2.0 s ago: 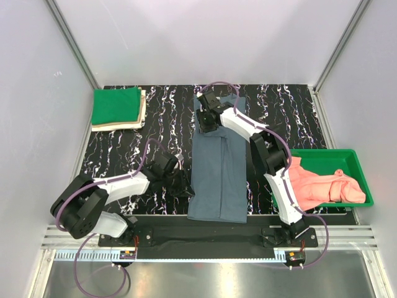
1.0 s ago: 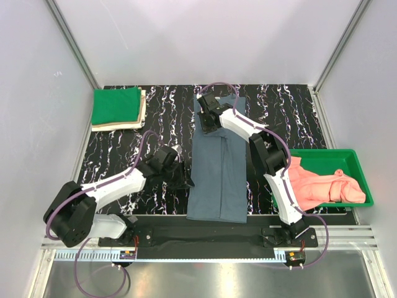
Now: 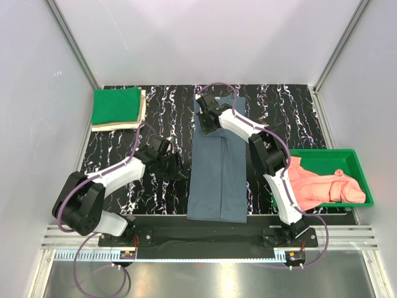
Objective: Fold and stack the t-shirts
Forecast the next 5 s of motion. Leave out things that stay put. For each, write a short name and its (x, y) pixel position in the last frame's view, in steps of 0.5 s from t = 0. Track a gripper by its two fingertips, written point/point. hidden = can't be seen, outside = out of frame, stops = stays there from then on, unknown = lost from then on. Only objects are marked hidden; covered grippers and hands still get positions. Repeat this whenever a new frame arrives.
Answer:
robot's left gripper: (181, 178)/(187, 176) (183, 179)/(189, 177) (185, 182)/(191, 180) (193, 187)/(193, 187) (197, 189)/(197, 189) (195, 192)/(199, 191) (195, 195)/(196, 195) (196, 196)/(196, 196) (196, 197)/(198, 197) (187, 186)/(193, 185) (186, 180)/(192, 179)
robot's right gripper: (206, 133)/(206, 133) (203, 132)/(206, 131) (204, 133)/(206, 133) (205, 133)/(205, 133) (201, 131)/(201, 131) (197, 123)/(199, 123) (195, 111)/(195, 111) (196, 108)/(196, 108) (197, 105)/(197, 105) (197, 102)/(197, 102) (197, 91)/(203, 96)

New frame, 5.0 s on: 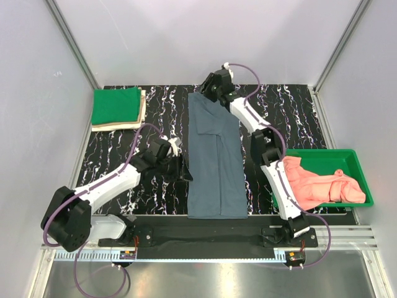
robot's left gripper: (185, 179)/(192, 179) (182, 193)/(189, 192) (178, 184)/(184, 183) (164, 169)/(171, 168) stops
robot's right gripper: (197, 90)/(204, 95) (217, 113)/(226, 116) (200, 127)/(204, 126) (197, 128)/(202, 126) (196, 132)/(198, 131) (199, 132)/(199, 132) (195, 131)/(195, 131) (197, 132)/(200, 129) (199, 132)/(199, 132) (198, 131)/(198, 131) (197, 135)/(197, 135)

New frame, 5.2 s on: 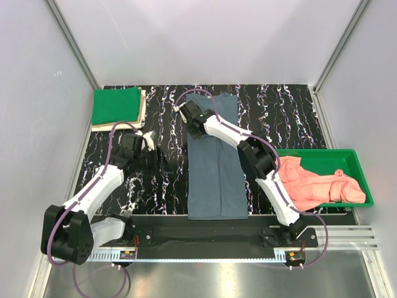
slate blue t-shirt: (215, 158) (215, 158) (215, 158) (215, 158) (215, 158) (215, 157) (214, 143) (214, 137) (215, 131) stops
robot's left gripper: (164, 172)/(172, 170) (177, 194)/(185, 194) (181, 217)/(189, 217) (182, 213)/(192, 213) (187, 214)/(190, 213) (193, 207)/(193, 207) (189, 171)/(189, 171) (190, 139)/(190, 139) (190, 133)/(190, 133) (191, 130)/(191, 130) (193, 125)/(193, 125)
robot's right gripper: (198, 136)/(198, 136) (211, 156)/(221, 155) (241, 206)/(251, 211) (244, 211)/(252, 216) (243, 210)/(247, 213) (243, 205)/(243, 205) (237, 163)/(237, 163) (236, 135)/(236, 135) (237, 126)/(237, 126) stops

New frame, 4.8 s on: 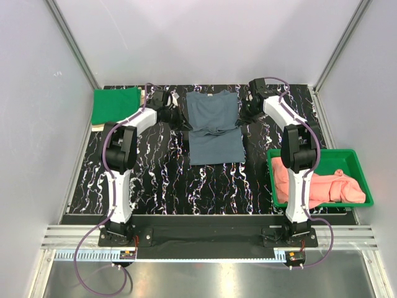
slate blue t-shirt: (215, 129) (216, 127) (217, 126) (217, 126) (217, 126) (217, 126) (217, 126) (217, 126) (215, 141) (214, 147) (214, 147)
robot's left gripper: (192, 128)/(192, 128) (193, 127)/(194, 127) (189, 129)/(192, 126) (195, 129)/(195, 129) (198, 128)/(198, 128) (189, 122)/(190, 121) (192, 148)/(198, 146) (196, 158)/(196, 158) (188, 175)/(188, 175) (182, 171)/(188, 169) (185, 145)/(190, 144)
robot's right gripper: (237, 125)/(237, 125) (240, 123)/(240, 123) (243, 120)/(247, 122) (244, 127)/(244, 127) (238, 131)/(238, 131) (240, 136)/(244, 138) (242, 148)/(251, 151) (246, 156)/(247, 157) (244, 176)/(244, 176) (240, 175)/(248, 178) (241, 145)/(247, 147)

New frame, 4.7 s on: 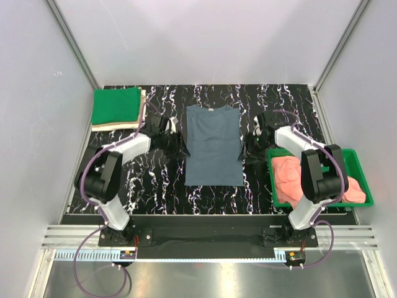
robot's left gripper: (183, 157)/(190, 156) (186, 140)/(191, 139) (187, 146)/(191, 145) (190, 144)/(190, 144) (187, 142)/(191, 141) (185, 171)/(192, 171) (189, 186)/(196, 185) (188, 184)/(194, 183) (191, 183)/(191, 183) (186, 185)/(186, 185) (181, 185)/(187, 184)
robot's right gripper: (239, 160)/(246, 163) (240, 144)/(245, 146) (237, 141)/(242, 142) (240, 143)/(240, 143) (239, 139)/(245, 142) (245, 159)/(253, 166) (244, 176)/(250, 186) (243, 176)/(249, 185) (243, 178)/(248, 186) (240, 183)/(245, 190) (240, 182)/(245, 189)

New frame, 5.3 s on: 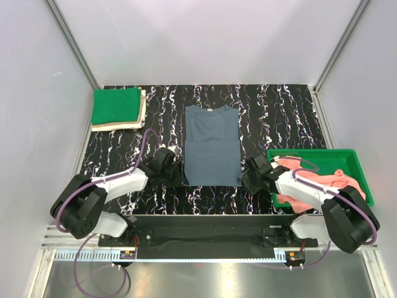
slate blue t-shirt: (213, 147) (213, 147) (213, 147) (212, 150) (213, 153) (214, 149) (212, 143) (208, 137) (202, 126) (202, 126) (203, 130)
robot's left gripper: (182, 184)/(188, 183) (186, 184)/(187, 184) (187, 184)/(187, 184) (188, 174)/(188, 174) (189, 163)/(189, 163) (186, 136)/(186, 136) (188, 123)/(188, 123) (185, 118)/(185, 118) (178, 106)/(179, 105) (173, 115)/(176, 113) (180, 134)/(180, 134)
robot's right gripper: (239, 180)/(244, 187) (239, 181)/(242, 186) (243, 182)/(243, 182) (248, 173)/(248, 173) (251, 154)/(251, 154) (245, 130)/(245, 130) (238, 120)/(238, 120) (232, 116)/(232, 116) (224, 104)/(230, 108) (225, 121)/(235, 125) (226, 136)/(230, 138)

